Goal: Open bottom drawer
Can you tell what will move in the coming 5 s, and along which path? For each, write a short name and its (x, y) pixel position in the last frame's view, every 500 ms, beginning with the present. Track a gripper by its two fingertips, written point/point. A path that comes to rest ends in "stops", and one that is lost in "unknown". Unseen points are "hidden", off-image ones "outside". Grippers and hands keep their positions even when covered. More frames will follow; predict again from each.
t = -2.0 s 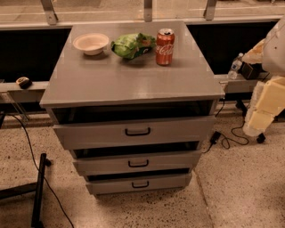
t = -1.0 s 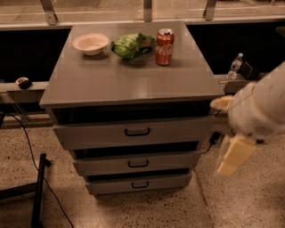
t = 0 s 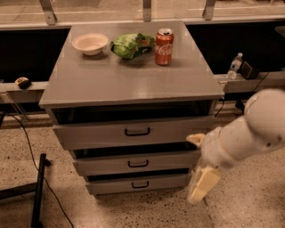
robot gripper: (187, 138)/(191, 202) (174, 158)/(178, 214) (174, 159)/(175, 215) (172, 146)/(166, 197) (166, 143)/(161, 191) (162, 158)/(165, 203) (161, 168)/(167, 212) (158, 170)/(163, 213) (155, 175)/(161, 216) (156, 173)/(161, 212) (153, 174)/(159, 212)

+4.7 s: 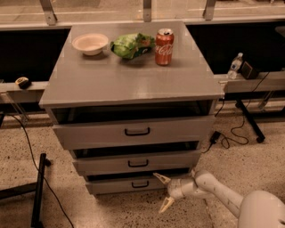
gray drawer with black handle: (139, 183) (139, 183) (139, 183) (139, 183) (139, 183) (139, 183) (139, 186) (140, 189) (140, 193) (140, 196) (141, 199)
robot gripper: (154, 174)/(159, 212) (153, 174)/(159, 211) (152, 173)/(158, 210) (152, 171)/(158, 208) (152, 172)/(156, 203) (152, 173)/(154, 199) (153, 178)/(157, 205) (154, 185)/(160, 214) (156, 193)/(163, 220) (158, 199)/(165, 224) (159, 205)/(167, 226)

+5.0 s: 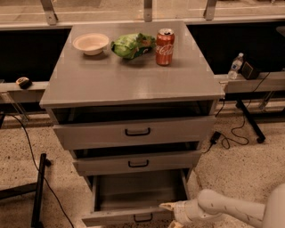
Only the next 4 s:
gray drawer with black handle: (141, 199) (141, 199) (141, 199) (141, 199) (141, 199) (142, 203) (142, 207) stops
robot gripper: (159, 205)/(167, 226) (155, 202)/(158, 215) (150, 199)/(150, 202) (147, 198)/(147, 201) (145, 201)/(145, 204) (146, 210)/(147, 214) (147, 217)/(148, 220) (147, 220)/(148, 223) (147, 220)/(148, 223)

